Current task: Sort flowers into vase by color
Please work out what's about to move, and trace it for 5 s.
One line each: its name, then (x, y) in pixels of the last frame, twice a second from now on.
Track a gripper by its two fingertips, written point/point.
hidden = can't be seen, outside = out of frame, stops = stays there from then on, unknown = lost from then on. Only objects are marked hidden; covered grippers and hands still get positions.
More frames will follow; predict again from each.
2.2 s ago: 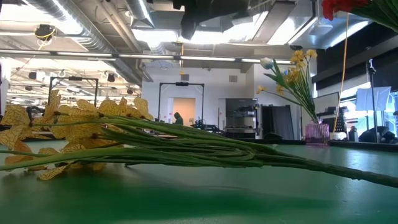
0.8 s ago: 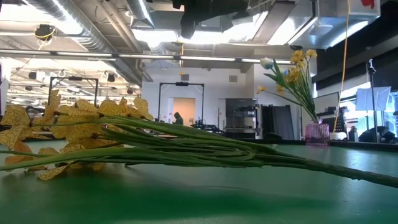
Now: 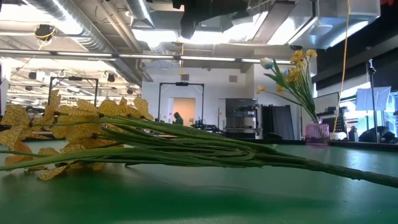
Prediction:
bright red flower bunch: (386, 1) (386, 1) (386, 1) (386, 1) (386, 1) (386, 1) (378, 3) hidden hidden (396, 4) (385, 3)
robot's left gripper: (247, 5)/outside (248, 5)/outside (241, 16)/outside (240, 20)/(245, 3) (238, 24)/(242, 9) (232, 34)/(235, 20) (231, 33)/(234, 20) (251, 21)/(255, 5) (326, 17)/outside (377, 3)/outside outside

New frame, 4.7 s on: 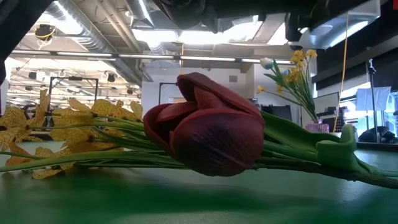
bright red flower bunch: (396, 4) (379, 2) hidden hidden (389, 16) (384, 15) (384, 14) (384, 15) (383, 15) (382, 12) (385, 20)
robot's left gripper: outside outside outside outside outside outside outside outside outside outside (301, 15)/(318, 3)

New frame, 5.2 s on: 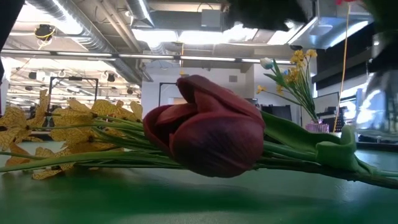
clear glass vase: (383, 87) (311, 86) (267, 88) (295, 100) (300, 105) (303, 110) stops
bright red flower bunch: (386, 25) (311, 22) (262, 25) (283, 38) (287, 42) (289, 47) stops
robot's left gripper: (293, 25)/(309, 16) outside (200, 2)/outside (198, 8)/outside (200, 19)/(205, 3) (200, 22)/(204, 6) (199, 23)/(204, 7) (199, 26)/(204, 10) (199, 27)/(203, 11) (199, 26)/(204, 9) (198, 20)/outside
robot's right gripper: (375, 72)/(381, 77) (304, 72)/(309, 74) (249, 70)/(252, 74) (280, 79)/(281, 86) (294, 102)/(296, 107) (288, 87)/(289, 98) (299, 83)/(299, 94) (315, 70)/(314, 82) (354, 18)/(337, 45) outside outside

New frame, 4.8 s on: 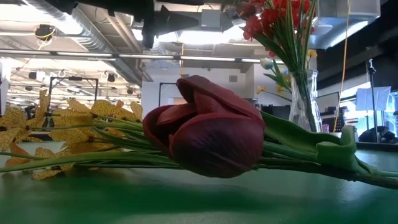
dark red tulip: (244, 134) (244, 134) (244, 134) (241, 138) (249, 82) (381, 5) (384, 6) hidden hidden hidden hidden
robot's left gripper: (199, 22)/(203, 3) (197, 18)/outside (196, 19)/outside (196, 19)/outside (196, 20)/outside (196, 19)/outside (196, 19)/outside (196, 17)/outside (195, 16)/outside (195, 18)/outside (195, 19)/outside
robot's right gripper: outside outside/(397, 178) outside outside outside (372, 4)/(372, 4) outside outside outside outside (305, 9)/(305, 9)

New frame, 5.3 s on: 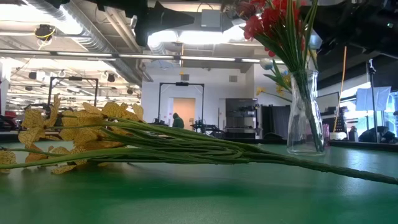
dark red tulip: (302, 22) (301, 22) (300, 22) (300, 22) (299, 22) (295, 23) (292, 26) stops
robot's left gripper: (195, 20)/outside (194, 20)/outside (194, 20)/outside (194, 20)/outside (194, 20)/outside (194, 20)/outside (198, 5)/outside outside outside outside outside
robot's right gripper: (301, 12)/(301, 12) (299, 14)/(299, 14) (299, 15)/(299, 15) (294, 22)/(294, 22) (289, 17)/(289, 17) (286, 11)/(286, 11) (284, 18)/(284, 18) stops

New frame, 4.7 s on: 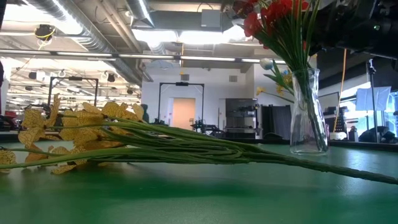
dark red tulip: (291, 26) (291, 26) (290, 27) (288, 29) (289, 28) (288, 30) (287, 37) (287, 55) stops
bright red flower bunch: (292, 47) (292, 47) (291, 48) (291, 48) (295, 47) (296, 47) (297, 47) stops
robot's right gripper: (283, 20)/(283, 20) (283, 20)/(283, 20) (283, 21)/(281, 26) (282, 26)/(279, 33) (288, 27)/(285, 34) (308, 21)/(304, 28) outside/(311, 6) outside outside outside outside

